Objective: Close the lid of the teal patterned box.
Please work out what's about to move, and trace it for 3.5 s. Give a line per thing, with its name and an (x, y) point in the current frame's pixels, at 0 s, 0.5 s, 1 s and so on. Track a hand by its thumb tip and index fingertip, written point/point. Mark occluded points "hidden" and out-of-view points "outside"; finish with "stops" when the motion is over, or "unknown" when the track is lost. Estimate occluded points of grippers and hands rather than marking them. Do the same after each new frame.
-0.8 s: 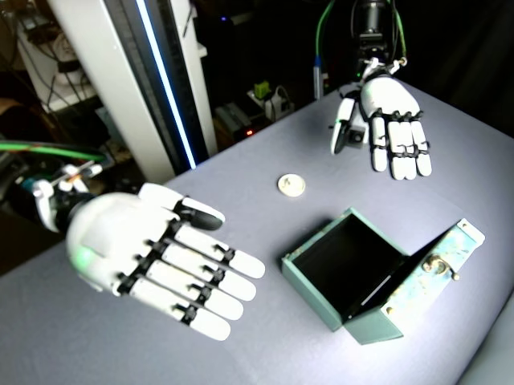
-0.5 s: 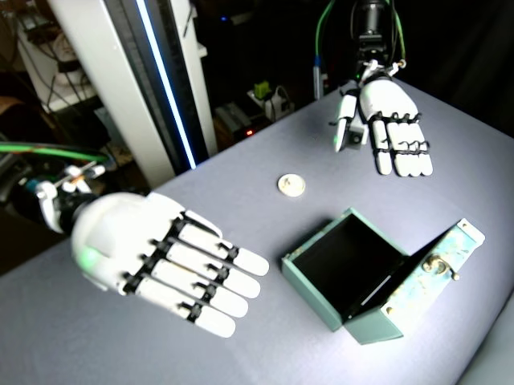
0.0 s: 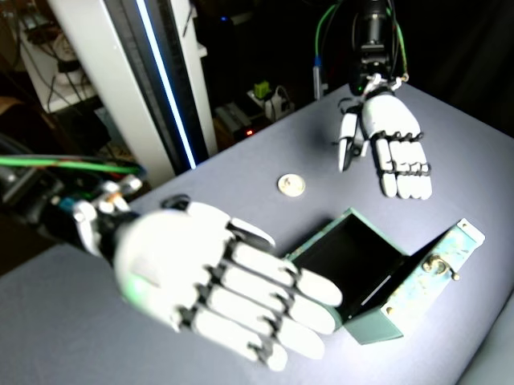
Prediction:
teal patterned box lid: (418, 282) (418, 282) (410, 278) (392, 268) (376, 260) (365, 258) (358, 257) (356, 257)
left robot hand: (271, 245)/(338, 298) (327, 264)/(408, 333) (360, 262)/(444, 331) (362, 229)/(428, 274) (344, 198)/(406, 225) (296, 170)/(377, 191) (267, 153)/(342, 176) (226, 147)/(282, 166)
right robot hand: (342, 169)/(390, 195) (334, 180)/(378, 212) (330, 187)/(372, 220) (333, 189)/(374, 214) (334, 184)/(373, 206) (332, 169)/(365, 195) (337, 163)/(359, 178) (341, 140)/(382, 144)

